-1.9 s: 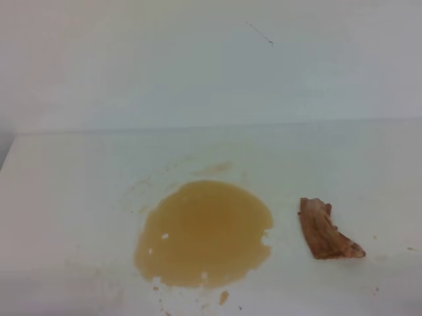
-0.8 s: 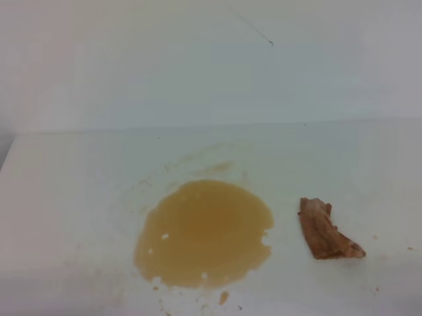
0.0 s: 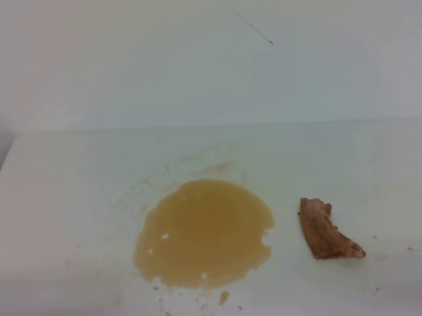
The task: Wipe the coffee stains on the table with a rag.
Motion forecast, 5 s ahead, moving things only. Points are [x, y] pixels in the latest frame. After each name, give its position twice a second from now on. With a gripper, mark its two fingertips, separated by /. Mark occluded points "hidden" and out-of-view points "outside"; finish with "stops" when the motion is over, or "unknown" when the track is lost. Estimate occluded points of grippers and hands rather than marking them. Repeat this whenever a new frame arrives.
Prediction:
brown rag: [325, 232] [325, 232] [325, 232] [325, 232] [325, 232] [325, 232] [325, 232] [325, 232] [325, 232] [307, 218] [283, 202]
robot's right gripper: outside outside outside outside outside outside [351, 199]/[362, 194] [304, 219]/[348, 203] [306, 232]/[332, 223] [307, 213]/[307, 213] [265, 210]/[266, 210]

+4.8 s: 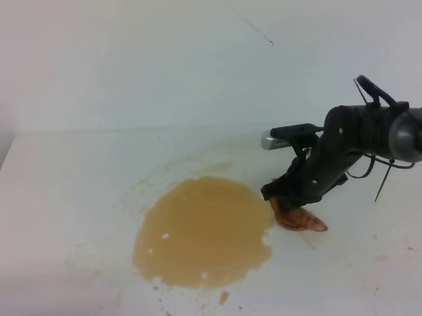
brown rag: [295, 208] [265, 193] [236, 178] [251, 195] [281, 234] [243, 254] [208, 265] [189, 255] [150, 268] [154, 259] [181, 231]
robot's right gripper: [286, 207]/[286, 206] [233, 216]/[234, 216] [215, 186]/[215, 186] [253, 157]/[253, 157] [273, 224]/[273, 224] [237, 256]/[237, 256] [198, 271]/[198, 271] [181, 255]/[181, 255] [139, 250]/[139, 250] [153, 259]/[153, 258] [181, 220]/[181, 219]

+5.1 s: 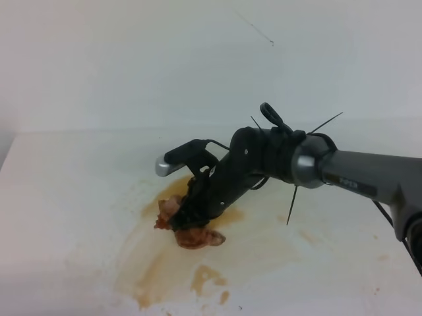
brown rag: [187, 224] [175, 213] [163, 202] [181, 195] [207, 188] [216, 187] [221, 187] [226, 188] [207, 185] [189, 183] [166, 203]
robot's right gripper: [175, 212]/[175, 212] [123, 177]/[123, 177] [152, 190]/[152, 190] [199, 184]/[200, 183] [212, 169]/[213, 169] [213, 130]/[213, 130] [228, 141]/[228, 141] [220, 198]/[220, 198] [195, 256]/[195, 256] [177, 201]/[177, 200] [157, 185]/[158, 185]

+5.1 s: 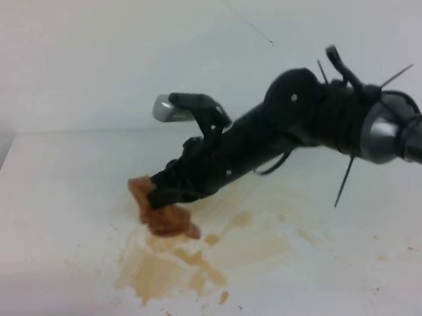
brown rag: [162, 210] [160, 255] [171, 271] [175, 260] [184, 248] [215, 230] [263, 222] [298, 226] [307, 229] stops
robot's right gripper: [152, 196]/[153, 196] [144, 236]/[160, 230] [130, 254]/[152, 237] [143, 284]/[165, 260] [175, 269]/[191, 255] [214, 245]/[227, 240] [258, 244]/[271, 242] [289, 224]/[303, 221] [304, 184]/[318, 176] [350, 177]/[364, 170] [388, 193]/[388, 193]

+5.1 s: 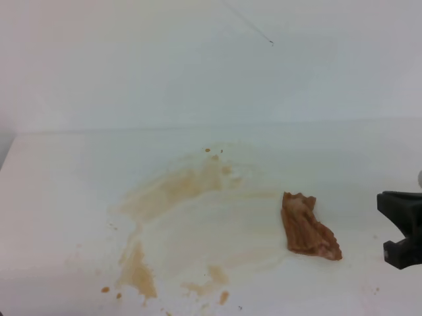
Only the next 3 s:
robot's right gripper: [386, 195]/[386, 195] outside outside outside stops

